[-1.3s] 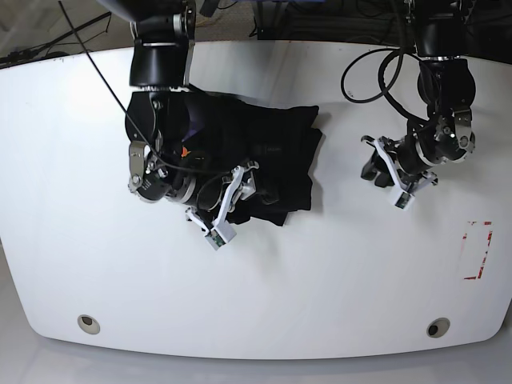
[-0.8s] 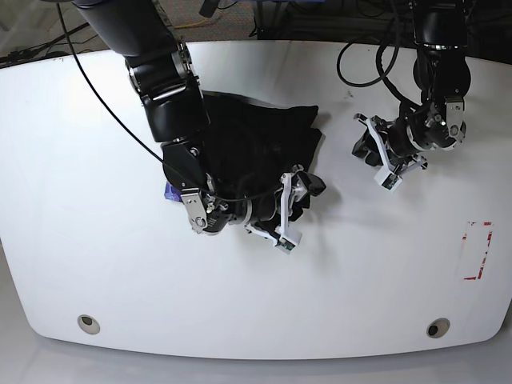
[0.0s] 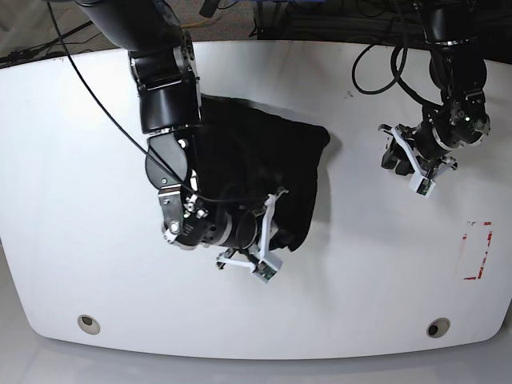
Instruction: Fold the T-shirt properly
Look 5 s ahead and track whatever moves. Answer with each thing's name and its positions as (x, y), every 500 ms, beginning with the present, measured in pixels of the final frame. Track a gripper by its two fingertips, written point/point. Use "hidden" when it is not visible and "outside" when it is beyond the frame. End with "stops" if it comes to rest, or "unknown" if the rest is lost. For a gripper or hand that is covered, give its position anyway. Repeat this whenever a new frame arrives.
black T-shirt with sun print: (250, 169) (251, 169) (251, 166) (249, 169) (244, 175) (243, 177) (274, 174) (300, 177) (340, 193) (461, 178) (505, 146)
robot's left gripper: (396, 177)/(385, 172) (387, 174)/(376, 168) (310, 189)/(300, 177) (288, 170)/(279, 159) (331, 199)/(322, 190) (351, 208)/(341, 198) (344, 192)/(333, 184) (336, 202)/(311, 192) (332, 191)/(310, 182) (477, 171)/(457, 169) outside/(501, 138)
robot's right gripper: (289, 239)/(287, 241) (297, 235)/(279, 249) (227, 234)/(202, 249) (201, 189)/(178, 198) (187, 182)/(164, 192) (146, 204)/(136, 207) (195, 159)/(187, 163) (254, 140)/(247, 146) (229, 152)/(221, 157) (219, 164)/(211, 170) (219, 162)/(211, 168)

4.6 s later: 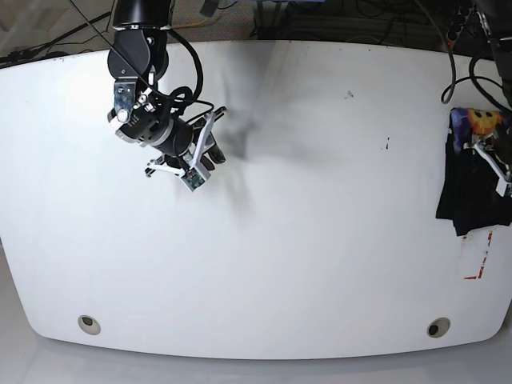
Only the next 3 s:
black T-shirt with sun print: (488, 172) (510, 139) stops
robot's left gripper: (488, 166)/(469, 162) outside/(509, 143) (434, 209)/(408, 199) (401, 127)/(374, 124) (394, 32)/(366, 27) outside outside
robot's right gripper: (219, 162)/(211, 168) (216, 163)/(208, 169) (172, 187)/(163, 191) (137, 119)/(128, 121) (144, 42)/(135, 43) outside outside

